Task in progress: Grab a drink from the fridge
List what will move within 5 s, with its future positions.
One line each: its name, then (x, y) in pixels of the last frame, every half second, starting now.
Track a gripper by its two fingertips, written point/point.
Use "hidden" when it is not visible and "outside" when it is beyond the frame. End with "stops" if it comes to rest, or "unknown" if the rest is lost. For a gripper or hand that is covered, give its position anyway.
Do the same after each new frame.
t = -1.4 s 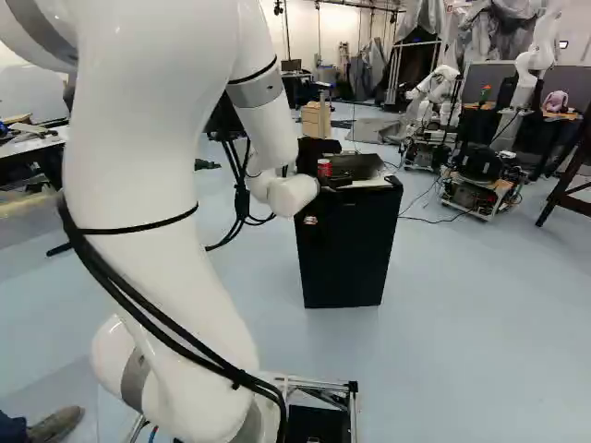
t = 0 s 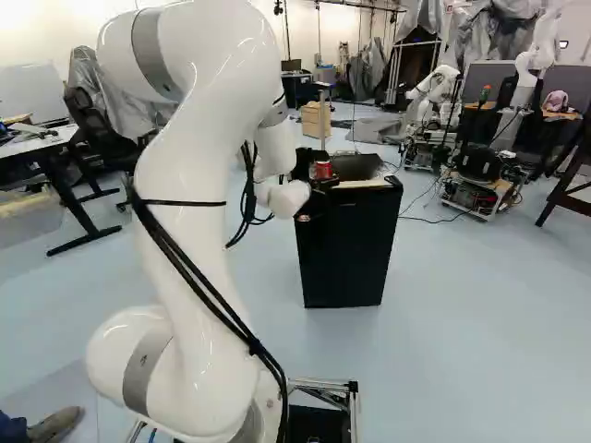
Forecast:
red soda can: (323, 171) (323, 171) (322, 171) (320, 168) (319, 161) (317, 159) (315, 158) (310, 159) (298, 170) (286, 183) (276, 199)
black two-finger gripper: (306, 174)/(337, 174) (307, 173)/(338, 173) (310, 173)/(336, 172) (312, 170)/(329, 169) (311, 162)/(329, 162) (309, 161)/(327, 161) (307, 160)/(325, 160) (302, 162)/(321, 161) (289, 173)/(308, 172) (276, 187)/(297, 186) (267, 203)/(288, 202)

